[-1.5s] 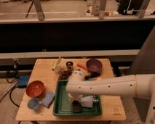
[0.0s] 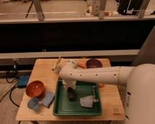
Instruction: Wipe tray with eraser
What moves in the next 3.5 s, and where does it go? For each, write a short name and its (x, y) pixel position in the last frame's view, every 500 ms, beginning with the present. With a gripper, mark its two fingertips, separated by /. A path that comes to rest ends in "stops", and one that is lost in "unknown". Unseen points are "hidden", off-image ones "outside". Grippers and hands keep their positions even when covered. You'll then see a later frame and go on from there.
black eraser: (71, 94) (76, 94) (74, 98) (71, 102) (67, 107) (66, 103) (68, 97) (71, 94)
grey cloth: (87, 102) (87, 102) (87, 102) (86, 104) (86, 105) stops
robot's right gripper: (69, 89)/(68, 90) (75, 88)/(74, 88) (77, 95)/(75, 95) (74, 102)/(72, 102) (66, 103)/(64, 103) (63, 98)/(62, 98) (66, 91)/(64, 92) (71, 90)/(70, 90)

